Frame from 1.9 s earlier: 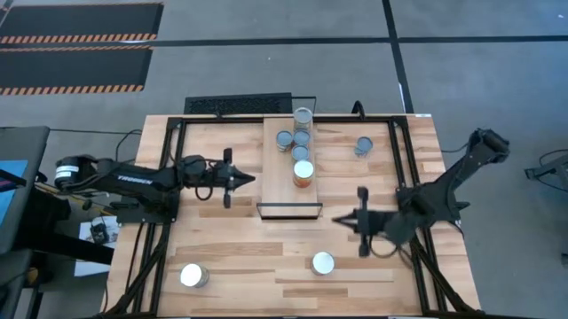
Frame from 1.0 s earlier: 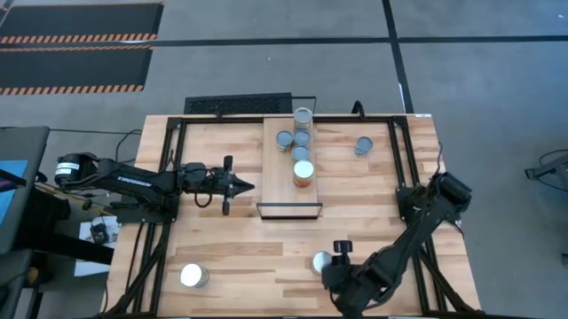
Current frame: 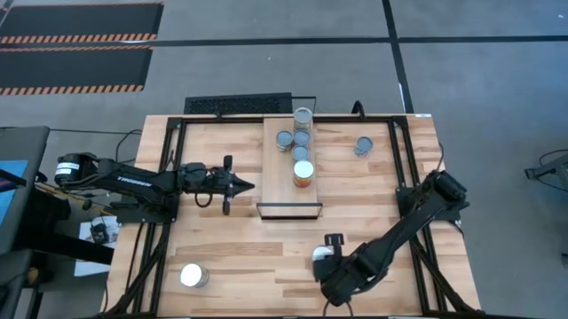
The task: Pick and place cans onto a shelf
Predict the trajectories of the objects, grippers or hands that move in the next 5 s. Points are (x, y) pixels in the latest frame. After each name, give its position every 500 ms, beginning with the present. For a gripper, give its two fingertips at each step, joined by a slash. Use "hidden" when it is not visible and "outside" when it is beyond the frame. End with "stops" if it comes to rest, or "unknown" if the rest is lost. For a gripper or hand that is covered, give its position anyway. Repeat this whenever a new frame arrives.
orange can with white lid: (323, 261) (291, 211) (268, 173) (279, 180) (281, 181) (282, 179) (283, 178) stops
robot's left gripper: (255, 186)/(255, 186) (255, 185)/(255, 185) (248, 176)/(248, 176) stops
robot's right gripper: (323, 267)/(323, 267) (298, 238)/(298, 238) (272, 176)/(272, 176) (276, 180)/(276, 180) (275, 180)/(275, 180) (280, 182)/(280, 182) (282, 183)/(282, 182) (283, 182)/(282, 178) (284, 183)/(282, 176) (284, 183)/(283, 176) (290, 173)/(290, 172)

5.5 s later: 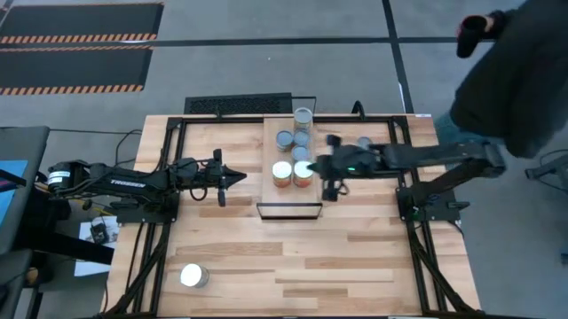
small blue-grey can: (363, 147) hidden hidden hidden hidden (314, 152) hidden hidden (269, 154) (265, 161) (261, 172)
robot's left gripper: (247, 175)/(247, 175) (247, 175)/(247, 175) (247, 175)/(247, 175) (247, 175)/(247, 175) (247, 175)/(247, 175) (247, 175)/(247, 175) (247, 175)/(247, 175) (247, 175)/(247, 175) (247, 169)/(247, 170) (249, 163)/(249, 171) (254, 172)/(253, 180)
robot's right gripper: (306, 169)/(306, 168) (351, 151)/(352, 150) (356, 153)/(364, 148) (354, 150)/(361, 146) (353, 158)/(354, 157) (318, 155)/(318, 154) (276, 149)/(276, 148) (277, 153)/(277, 152) (275, 158)/(275, 157) (269, 166)/(268, 165) (266, 178)/(266, 177)

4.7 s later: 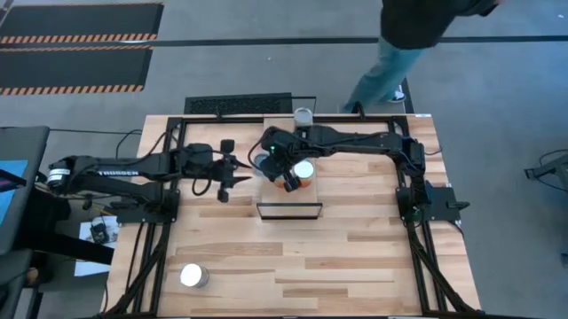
small blue-grey can: (263, 165) (261, 177) (259, 183) (260, 178) (263, 168) (266, 158) (271, 155) (279, 155) stops
robot's left gripper: (252, 169)/(251, 177) (254, 175)/(252, 183) (256, 182)/(253, 188) (253, 187)/(253, 187) (249, 175)/(249, 175) (259, 160)/(259, 160) (273, 158)/(273, 158) (277, 159)/(277, 159) (279, 158)/(279, 159) (279, 156)/(279, 158) (266, 156)/(266, 156)
robot's right gripper: (267, 171)/(267, 170) (266, 184)/(266, 183) (265, 188)/(264, 187) (261, 188)/(260, 186) (275, 183)/(272, 177) (312, 176)/(312, 176) (319, 179)/(319, 179) (318, 182)/(318, 181) stops

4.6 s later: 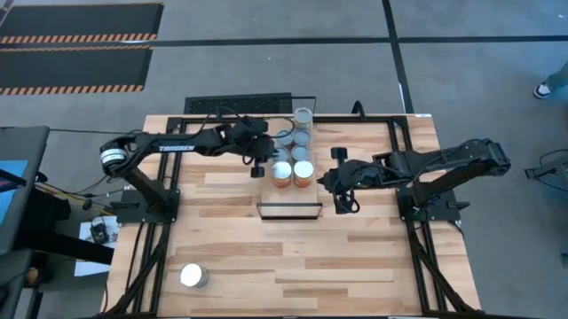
robot's left gripper: (278, 153)/(278, 155) (262, 158)/(262, 158) (253, 161)/(253, 161) (249, 181)/(249, 181) (241, 198)/(241, 198) (230, 230)/(230, 230) (209, 271)/(209, 272) (199, 281)/(204, 287) (196, 276)/(202, 283) (198, 274)/(199, 274) (208, 223)/(208, 223)
robot's right gripper: (318, 182)/(318, 182) (317, 184)/(317, 184) (330, 180)/(330, 180) (341, 181)/(341, 181) stops

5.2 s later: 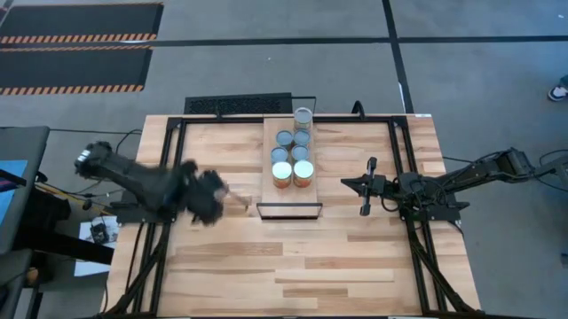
tall silver can: (217, 191) (246, 141) (269, 120) (283, 118) stops
robot's left gripper: (211, 191)/(211, 191) (239, 131)/(239, 131) (268, 114)/(268, 114) (281, 117)/(281, 117) (282, 121)/(282, 121) (283, 120)/(283, 120) (284, 121)/(284, 122) (289, 117)/(289, 118) (302, 115)/(302, 115) (303, 119)/(303, 119) (300, 119)/(300, 119)

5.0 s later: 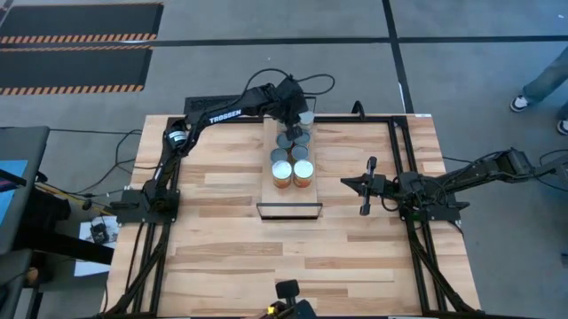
robot's left gripper: (300, 119)/(300, 119) (305, 119)/(305, 119) (321, 124)/(321, 124) (319, 135)/(319, 135) (291, 147)/(291, 147) (264, 161)/(264, 161) (244, 165)/(244, 165) (229, 165)/(229, 165) (219, 166)/(219, 166) stops
robot's right gripper: (341, 180)/(341, 180) (341, 179)/(342, 179) (341, 185)/(341, 185) (341, 194)/(341, 193) (341, 194)/(341, 194) (346, 189)/(346, 189) (353, 178)/(353, 178) (356, 173)/(356, 172) (356, 169)/(356, 169) (360, 157)/(360, 156) (360, 157)/(361, 155)

